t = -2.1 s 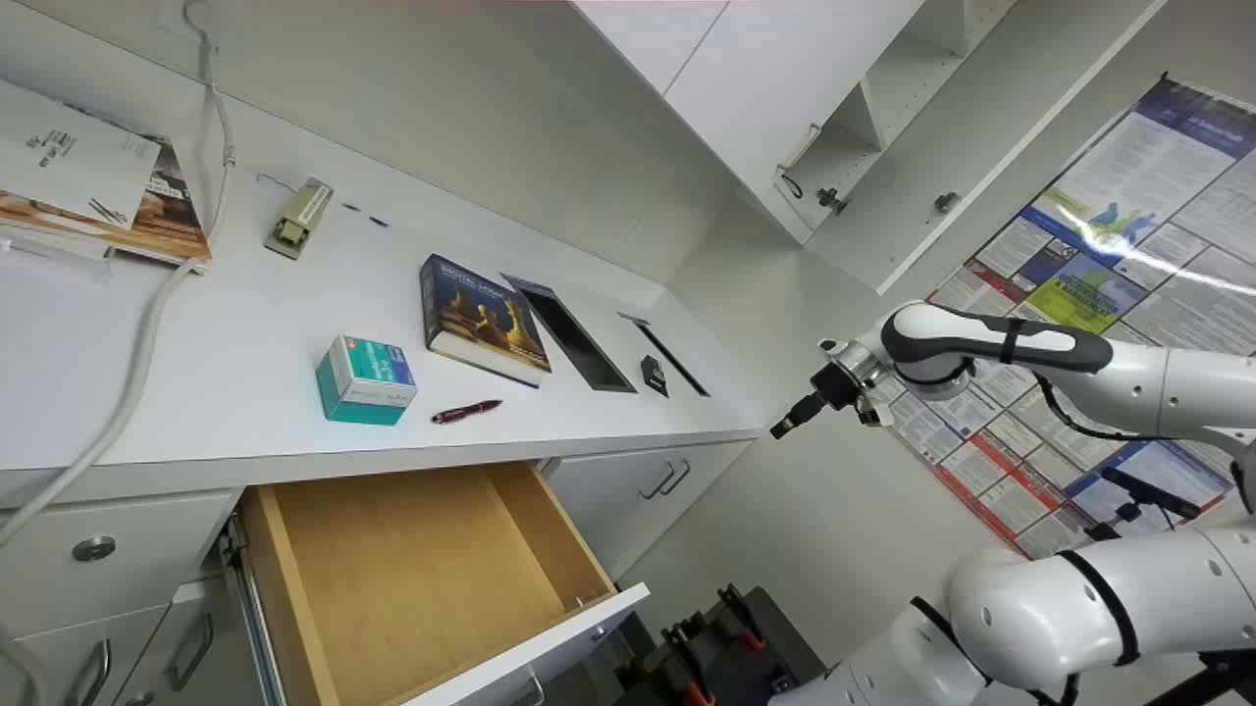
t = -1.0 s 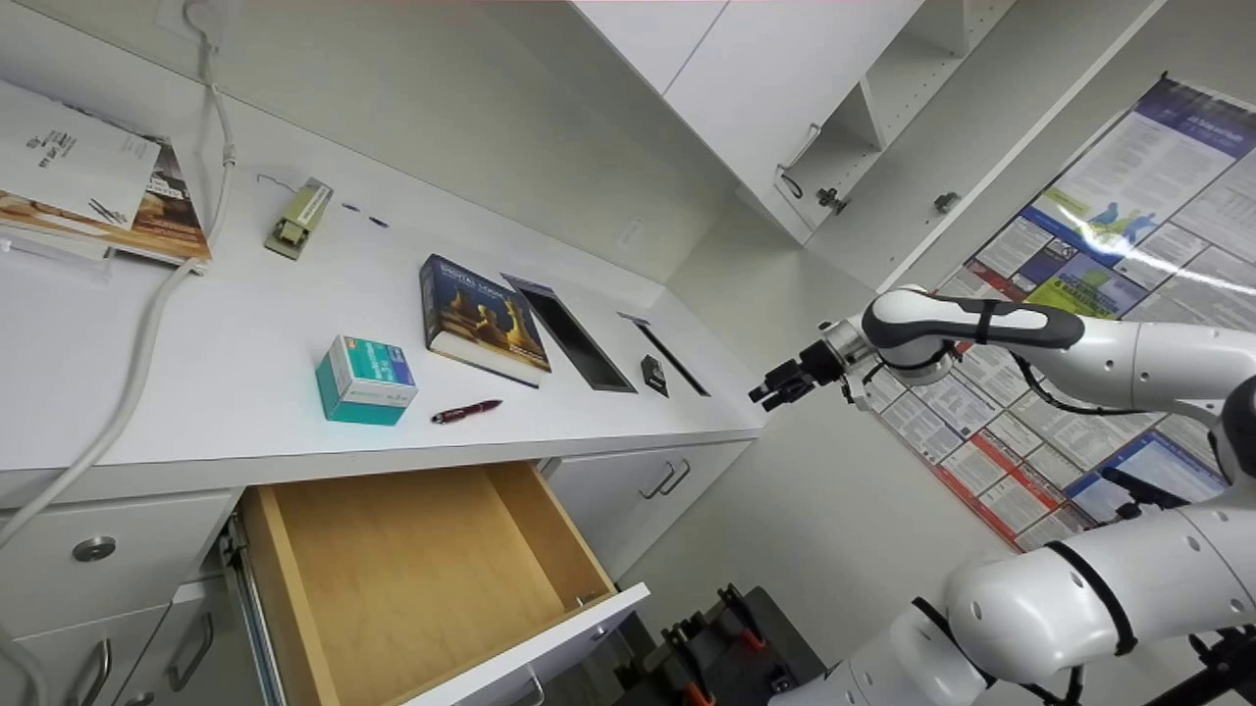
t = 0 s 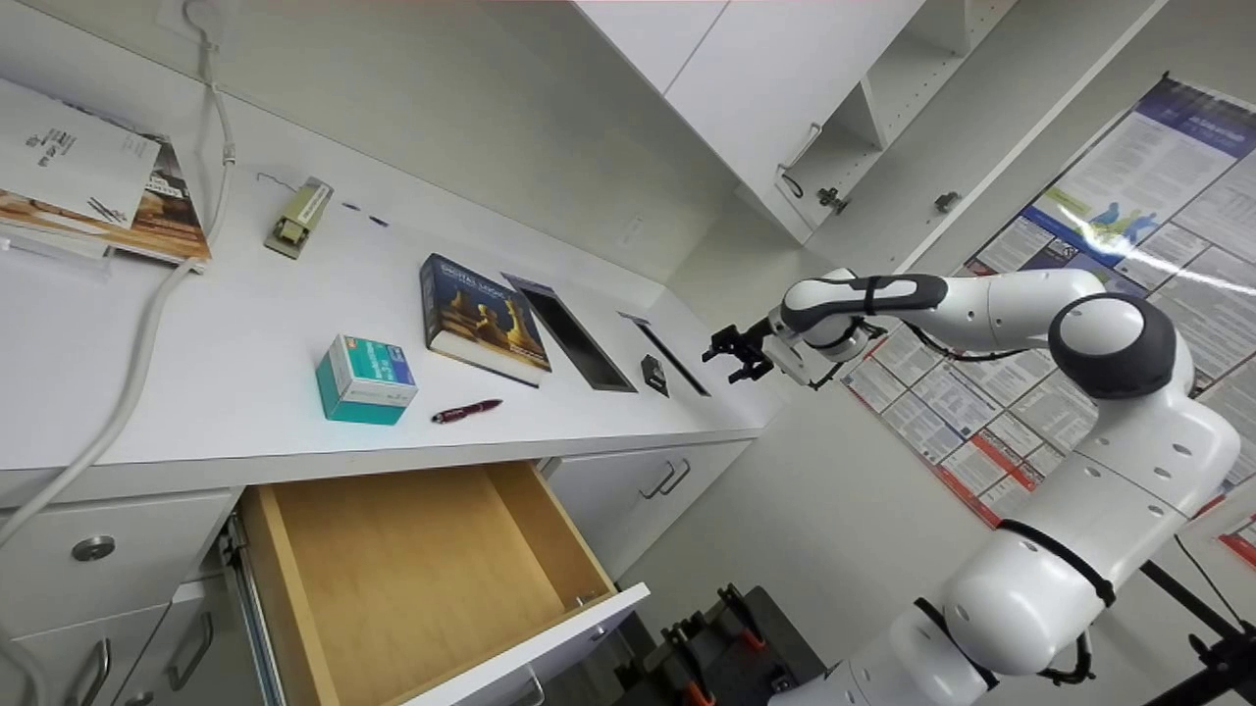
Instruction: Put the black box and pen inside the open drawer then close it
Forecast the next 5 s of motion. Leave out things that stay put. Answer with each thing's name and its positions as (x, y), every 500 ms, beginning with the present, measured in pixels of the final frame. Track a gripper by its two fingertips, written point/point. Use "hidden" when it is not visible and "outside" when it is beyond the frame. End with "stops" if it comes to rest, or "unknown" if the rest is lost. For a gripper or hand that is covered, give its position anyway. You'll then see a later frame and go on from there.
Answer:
black Bostitch box: (653, 375) (653, 375) (653, 375) (653, 375) (653, 375) (653, 374) (652, 373) (660, 355) (640, 329) (627, 326) (621, 321)
gripper: (730, 380)/(706, 361) (713, 370)/(688, 349) (689, 366)/(663, 345) (672, 372)/(645, 353) (664, 375)/(641, 359) (657, 373)/(645, 364) (659, 370)/(646, 362) (665, 355)/(653, 349) (642, 328)/(631, 325) (629, 320)/(621, 321) (623, 318)/(616, 321)

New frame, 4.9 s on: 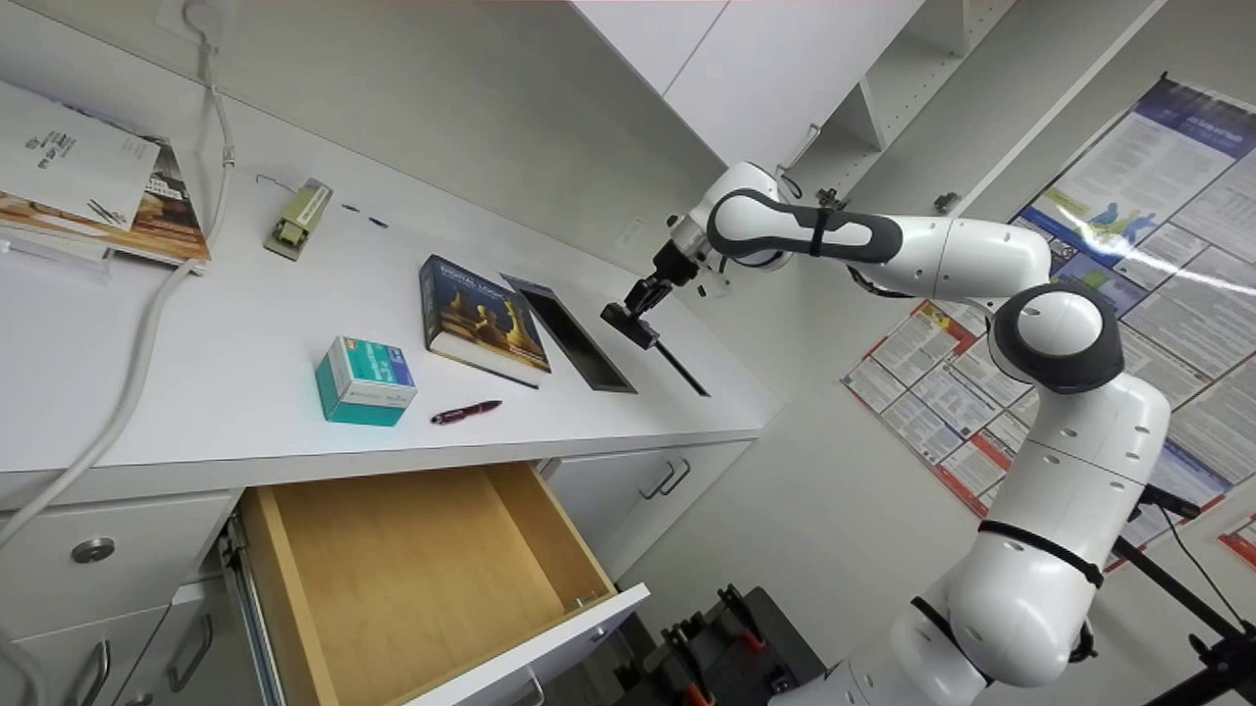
black Bostitch box: (628, 326) (573, 294) (520, 298) (519, 310) (494, 369) (475, 500) (477, 531) (449, 570) (426, 601) (412, 614) (412, 614)
gripper: (628, 321)/(620, 323) (565, 283)/(561, 289) (507, 283)/(512, 299) (502, 293)/(509, 310) (479, 356)/(490, 380) (460, 488)/(465, 522) (464, 515)/(463, 545) (436, 557)/(435, 588) (416, 586)/(414, 620) (417, 543)/(414, 614) (466, 512)/(475, 590)

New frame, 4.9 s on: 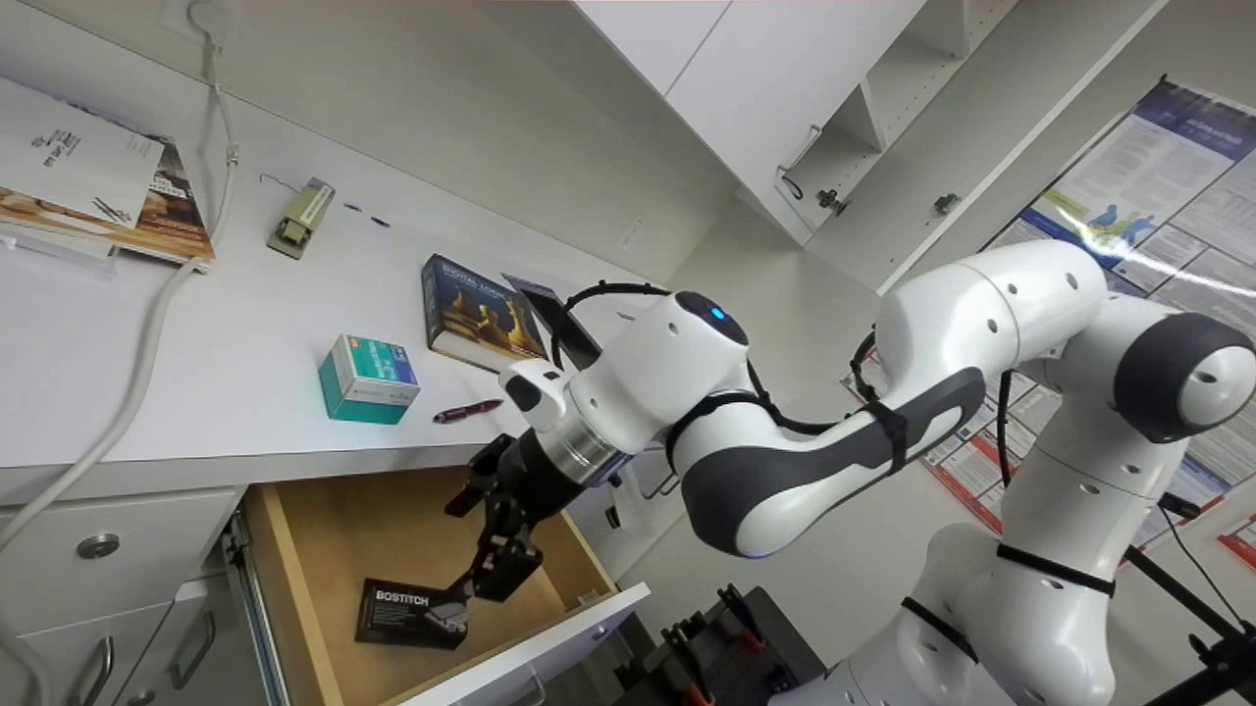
gripper: (450, 515)/(452, 593) (539, 508)/(575, 572) (573, 487)/(611, 544) (582, 410)/(610, 467) (562, 369)/(597, 420) (512, 378)/(554, 424) (508, 381)/(551, 427) (492, 369)/(532, 418) (475, 374)/(515, 421) (459, 383)/(488, 418) (462, 391)/(468, 399)

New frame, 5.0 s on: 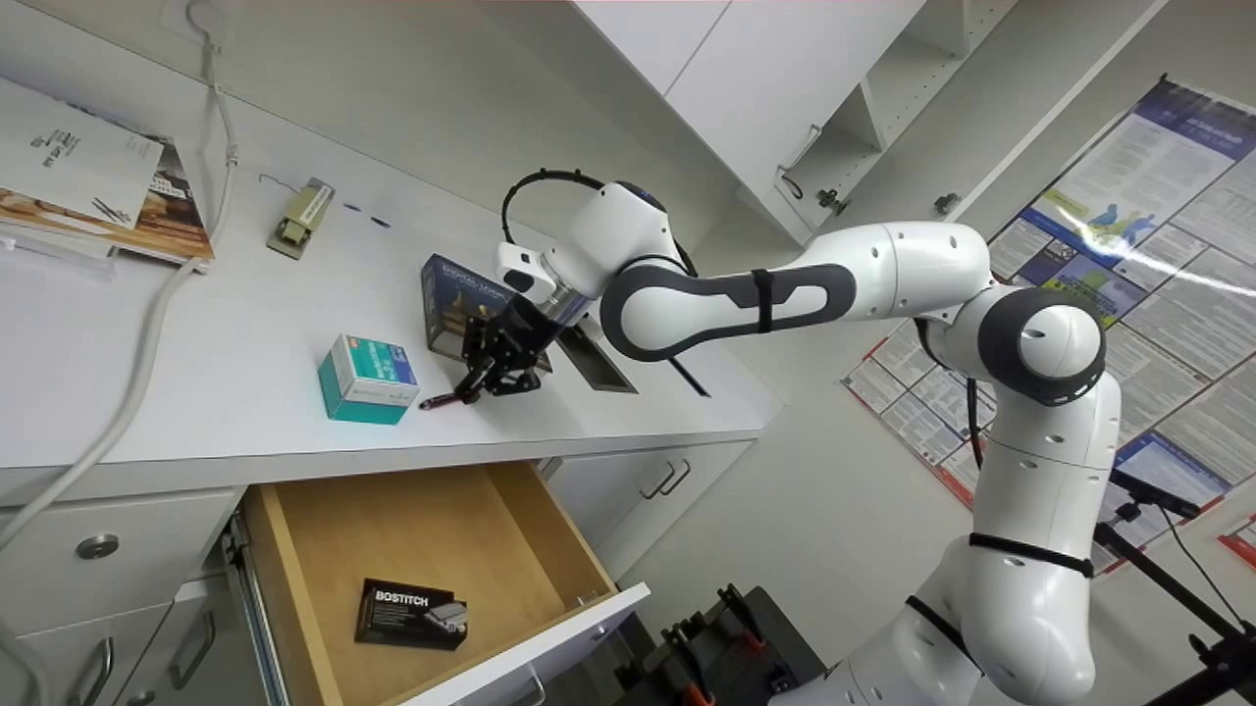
red pen: (453, 396) (461, 409) (477, 464) (493, 522) (488, 541) (478, 550) (467, 559) stops
gripper: (462, 391)/(468, 399) (467, 403)/(474, 411) (503, 470)/(510, 478) (510, 528)/(513, 538) (504, 545)/(505, 554) (483, 536)/(486, 563) (479, 476)/(500, 539) (475, 471)/(527, 532) (482, 495)/(548, 546) (488, 559)/(568, 594) (514, 704)/(609, 695)

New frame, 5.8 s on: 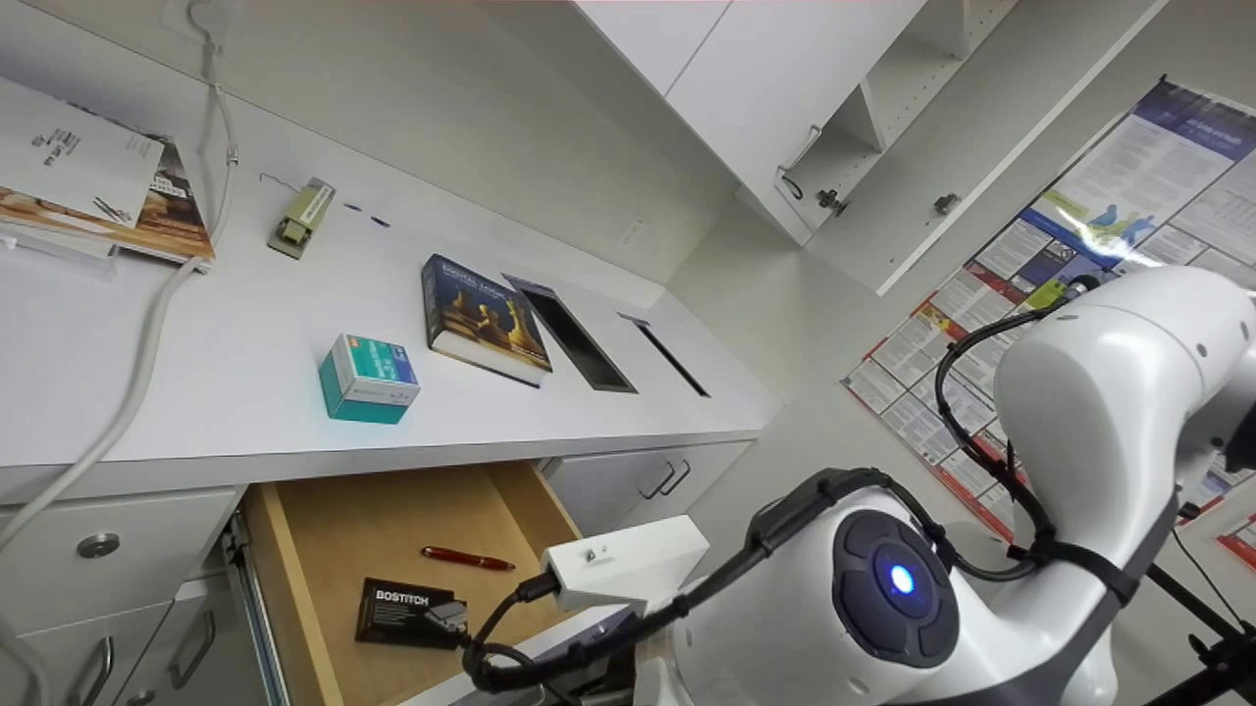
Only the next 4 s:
black Bostitch box: (412, 614) (412, 614) (411, 613) (407, 605) (393, 571) (371, 522) (358, 495) stops
red pen: (467, 559) (467, 559) (467, 558) (464, 552) (450, 523) (429, 483) hidden hidden hidden
wooden drawer with white front: (430, 598) (430, 598) (429, 597) (426, 592) (414, 570) (395, 536) (384, 516) stops
gripper: outside/(619, 693) outside/(578, 680) outside/(508, 704) (489, 697)/(492, 695) (498, 639)/(501, 636) (495, 567)/(499, 565) (485, 541)/(488, 540) (496, 635)/(497, 634) (567, 686)/(568, 686)

